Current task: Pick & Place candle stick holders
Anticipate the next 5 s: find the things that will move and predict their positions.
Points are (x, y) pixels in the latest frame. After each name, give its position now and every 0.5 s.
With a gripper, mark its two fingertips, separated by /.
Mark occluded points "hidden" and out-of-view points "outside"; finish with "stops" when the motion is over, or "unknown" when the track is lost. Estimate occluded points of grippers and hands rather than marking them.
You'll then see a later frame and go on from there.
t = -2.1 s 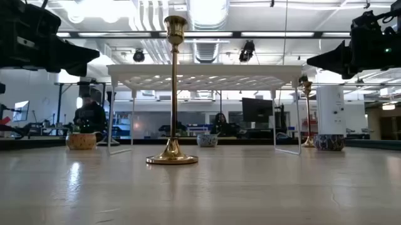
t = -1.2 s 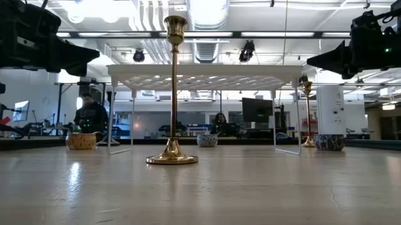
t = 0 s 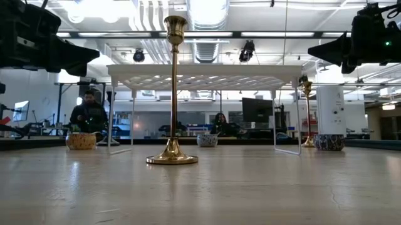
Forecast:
brass candlestick holder: (308, 115) (308, 115) (308, 115) (308, 115) (308, 115) (308, 115) (308, 115) (308, 115) (307, 111) (304, 100) (295, 72)
robot's right gripper: (307, 53)/(307, 53) (309, 38)/(309, 38) (302, 68)/(302, 68) (322, 98)/(322, 98) (317, 96)/(321, 96) (313, 99)/(323, 99) (310, 105)/(321, 104) (303, 108)/(314, 108) (296, 110)/(300, 110) (299, 105)/(299, 105) (289, 70)/(289, 70)

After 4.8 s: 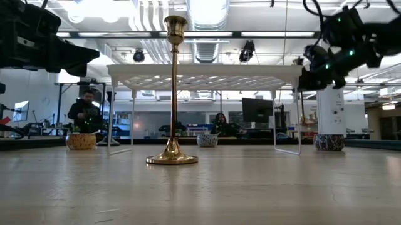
brass candlestick holder: (301, 91) (286, 48) (269, 26) (259, 34) (263, 41) (263, 43) stops
robot's right gripper: (292, 91)/(292, 91) (274, 45)/(274, 45) (255, 20)/(255, 20) (246, 32)/(246, 32) (250, 40)/(250, 40) (250, 44)/(250, 44) (251, 44)/(251, 44) (251, 44)/(251, 45) (248, 42)/(253, 47) (265, 38)/(272, 45) (316, 24)/(312, 39)

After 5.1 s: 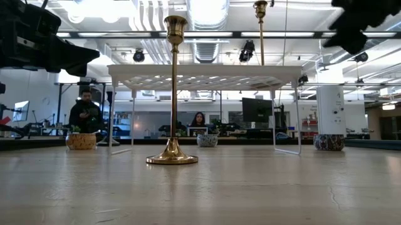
black candlestick holder: hidden hidden hidden hidden hidden hidden hidden hidden hidden (326, 11) (267, 12)
robot's right gripper: (330, 33)/(325, 48) (397, 65)/(393, 75) outside outside outside outside outside outside outside outside outside

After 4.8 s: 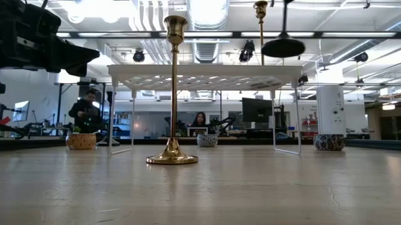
black candlestick holder: (285, 17) (240, 4) (212, 7) (213, 20) (219, 26) (226, 30) (229, 39) (231, 45) (232, 47) stops
robot's right gripper: (284, 2)/(284, 2) outside outside (220, 11)/(220, 11) (228, 18)/(228, 18) (229, 28)/(229, 28) (229, 36)/(229, 36) (232, 40)/(232, 40) (233, 43)/(233, 43) (230, 46)/(230, 46) (230, 46)/(230, 46)

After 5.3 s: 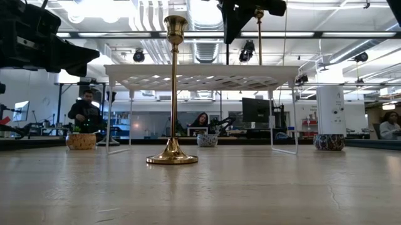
robot's right gripper: (229, 43)/(229, 43) (229, 43)/(229, 43) (231, 44)/(231, 44) (229, 45)/(233, 45) (223, 44)/(237, 46) (221, 44)/(239, 46) (221, 19)/(237, 24) outside outside (229, 25)/(239, 31) (178, 64)/(195, 70)

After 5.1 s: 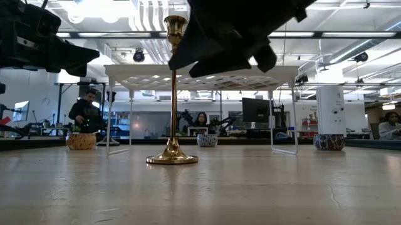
robot's left gripper: (98, 64)/(98, 64) (98, 64)/(98, 64) (98, 64)/(98, 64) (98, 63)/(98, 63) (102, 59)/(102, 59) (83, 37)/(82, 37) (104, 33)/(88, 22) (147, 33)/(131, 23) (160, 47)/(141, 37) (177, 55)/(159, 45) (175, 45)/(164, 42)
robot's right gripper: (174, 66)/(190, 73) (167, 66)/(181, 72) (164, 67)/(176, 73) (213, 57)/(222, 65) outside/(338, 0) outside (290, 0)/(292, 2) (298, 15)/(300, 16) (306, 34)/(307, 35) (306, 38)/(308, 38) (307, 40)/(309, 40)

